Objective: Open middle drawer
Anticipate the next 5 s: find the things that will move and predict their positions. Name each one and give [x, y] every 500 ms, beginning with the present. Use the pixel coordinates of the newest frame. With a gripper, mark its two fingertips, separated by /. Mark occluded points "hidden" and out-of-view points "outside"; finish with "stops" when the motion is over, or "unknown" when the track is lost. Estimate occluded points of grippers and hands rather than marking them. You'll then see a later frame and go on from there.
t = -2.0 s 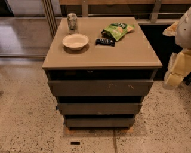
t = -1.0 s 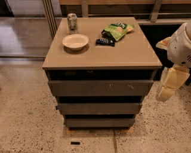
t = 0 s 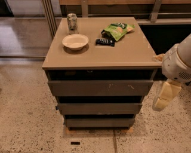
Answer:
robot gripper: [153, 58]/[156, 110] [151, 66]/[154, 114] [149, 74]/[152, 118] [148, 80]/[151, 122] [148, 84]/[151, 124] [148, 88]/[153, 129] [146, 92]/[153, 133] [142, 96]/[150, 134] [138, 98]/[146, 134] [134, 99]/[142, 134] [132, 99]/[141, 134]

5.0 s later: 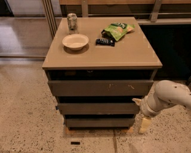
robot gripper: [132, 99]/[141, 134] [128, 101]/[137, 134] [123, 103]/[134, 134] [120, 104]/[131, 134] [118, 105]/[129, 134] [117, 104]/[126, 134] [114, 104]/[124, 134] [112, 103]/[121, 132] [110, 102]/[118, 131] [109, 102]/[118, 129] [109, 102]/[117, 128]

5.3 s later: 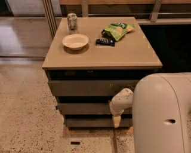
gray drawer: [100, 108] [100, 108] [100, 109] [100, 111] [100, 111] [100, 112] [100, 112] [100, 113] [100, 114] stops
robot gripper: [109, 101]/[116, 128] [109, 102]/[114, 123] [109, 104]/[111, 116] [109, 108]/[111, 118] [110, 110]/[112, 120] [110, 110]/[112, 120] [110, 111]/[112, 121] [110, 112]/[112, 122] [111, 113]/[113, 124] [111, 115]/[113, 125] [112, 115]/[113, 126]

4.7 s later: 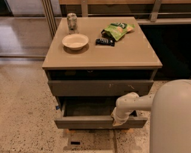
gray drawer: [100, 114] [100, 115] [100, 116] [100, 116] [100, 117] [100, 117] [100, 118] [100, 119] [100, 120] [101, 122] [101, 123]
robot gripper: [111, 115]/[113, 126] [112, 116]/[114, 126] [112, 118]/[114, 128] [112, 118]/[114, 129] [112, 119]/[114, 130] [113, 120]/[114, 131] [113, 122]/[115, 133] [113, 124]/[115, 135] [113, 127]/[115, 138] [114, 130]/[116, 142] [114, 133]/[116, 144]

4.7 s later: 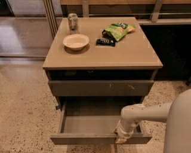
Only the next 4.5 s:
gray drawer: [101, 123] [101, 124] [101, 125] [101, 126] [101, 128] [101, 129] stops
robot gripper: [114, 131]/[116, 143] [114, 133]/[116, 145] [115, 135]/[117, 146] [115, 138]/[117, 150] [116, 141]/[117, 152] [116, 143]/[118, 152] [116, 144]/[118, 152] [116, 144]/[118, 152] [116, 141]/[119, 152] [117, 138]/[120, 152]

